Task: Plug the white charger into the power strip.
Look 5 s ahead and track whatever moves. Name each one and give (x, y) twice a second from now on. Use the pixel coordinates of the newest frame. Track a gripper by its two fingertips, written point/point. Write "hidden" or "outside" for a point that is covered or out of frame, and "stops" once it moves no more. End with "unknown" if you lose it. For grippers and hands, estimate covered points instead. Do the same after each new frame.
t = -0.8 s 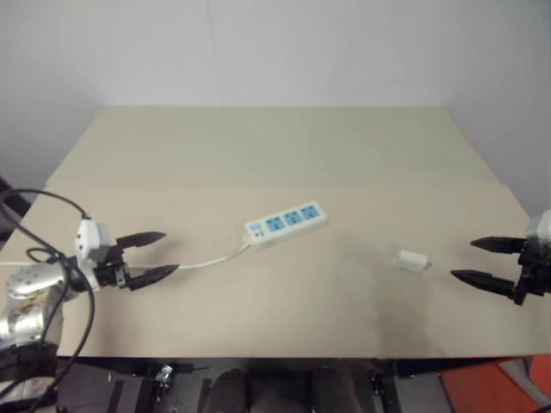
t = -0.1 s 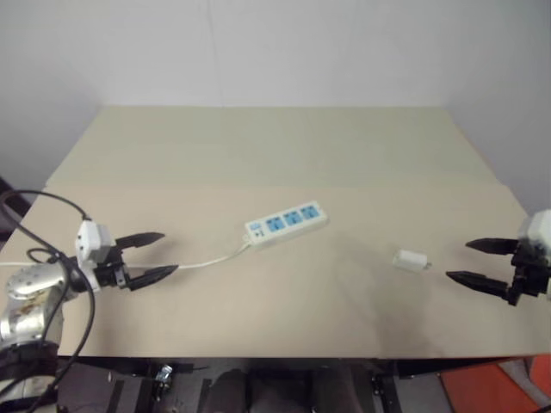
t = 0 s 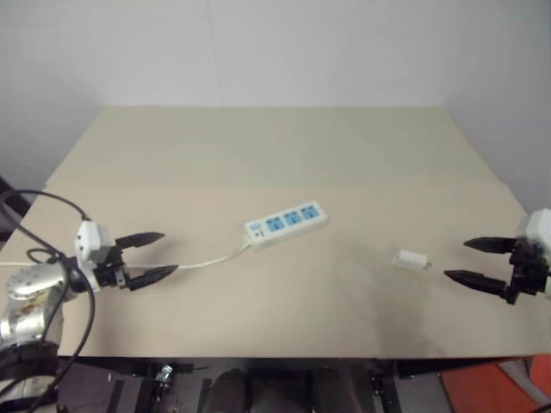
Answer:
white power strip with blue sockets: (287, 224) (287, 224) (287, 224) (287, 224) (288, 224) (294, 236) (304, 258) (309, 267) stops
white charger: (412, 261) (412, 261) (412, 261) hidden hidden hidden (412, 261) (412, 261) (390, 242) (354, 212) (317, 223)
left gripper: (165, 234)/(179, 265) (217, 223)/(229, 251) (264, 215)/(275, 241) (262, 217)/(275, 244) (261, 219)/(276, 245) (266, 227)/(277, 253) (277, 242)/(281, 271) (282, 248)/(284, 279) stops
right gripper: (462, 244)/(443, 272) (411, 222)/(391, 256) (369, 206)/(348, 244) (360, 214)/(340, 251) (353, 220)/(335, 255) (370, 223)/(356, 258) (390, 235)/(387, 266) (396, 249)/(396, 272) (378, 234)/(376, 251) (343, 200)/(339, 213) (310, 209)/(307, 221)

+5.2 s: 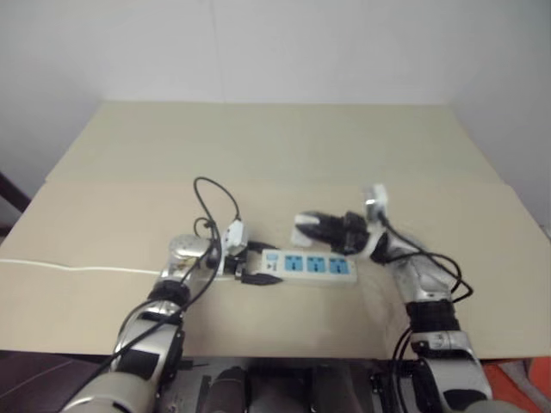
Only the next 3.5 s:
white charger: (304, 230) (300, 238) (295, 246) (295, 250) stops
left gripper: (281, 249)/(283, 280) (280, 249)/(283, 280) (279, 249)/(283, 280) (280, 250)/(283, 281) (279, 250)/(283, 281) (279, 250)/(282, 281) (236, 256)/(237, 292) (178, 264)/(179, 304)
right gripper: (299, 214)/(294, 225) (293, 224)/(289, 236) (288, 233)/(284, 247) (289, 235)/(285, 255) (291, 235)/(288, 261) (294, 234)/(290, 268) (352, 238)/(347, 274) (423, 242)/(415, 281)

